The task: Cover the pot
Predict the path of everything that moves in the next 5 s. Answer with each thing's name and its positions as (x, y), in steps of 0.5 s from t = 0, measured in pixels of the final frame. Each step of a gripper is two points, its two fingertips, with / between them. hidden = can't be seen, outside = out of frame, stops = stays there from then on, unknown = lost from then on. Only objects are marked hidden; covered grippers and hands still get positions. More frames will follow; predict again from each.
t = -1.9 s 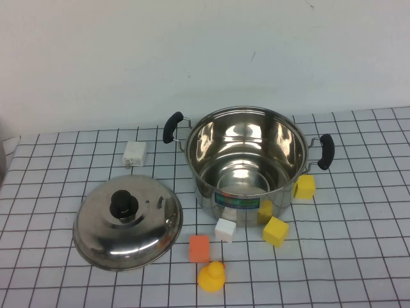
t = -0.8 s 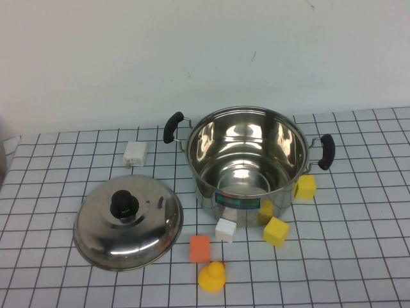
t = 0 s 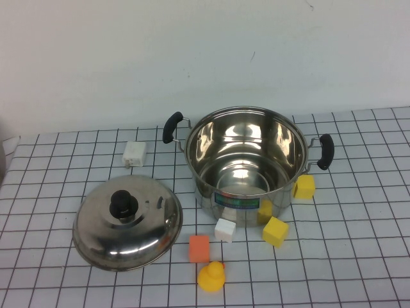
steel lid with black knob: (128, 222) (128, 222) (128, 222) (128, 222) (128, 222) (128, 222) (128, 222) (128, 222) (129, 222) (131, 223) (119, 210)
robot's left gripper: outside outside outside outside (70, 125)/(72, 125) (87, 162)/(120, 167) (103, 171)/(133, 178) (110, 176)/(138, 183) (119, 180)/(145, 187) (132, 183)/(150, 186) (116, 183)/(132, 184)

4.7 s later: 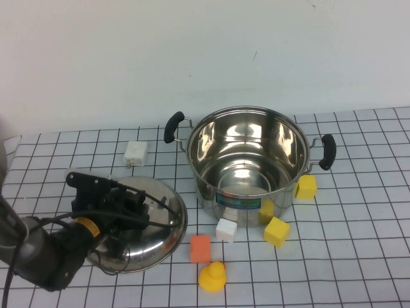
steel lid with black knob: (133, 224) (109, 201) (86, 178) (176, 125) (243, 136) (248, 141) (248, 136) (250, 145) (250, 148) stops
robot's left gripper: (133, 183)/(147, 186) (103, 172)/(120, 172) (79, 127)/(98, 126) (196, 72)/(215, 74) (252, 92)/(269, 97) (264, 109)/(279, 116) (263, 98)/(279, 104) (261, 108)/(276, 114) (259, 109)/(275, 114) (262, 110)/(277, 116) (262, 110)/(279, 117)

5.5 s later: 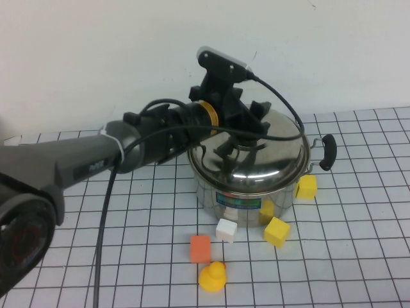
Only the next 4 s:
robot's left gripper: (253, 92)/(277, 103) (212, 49)/(228, 55) outside (33, 128)/(33, 128) outside outside outside outside outside

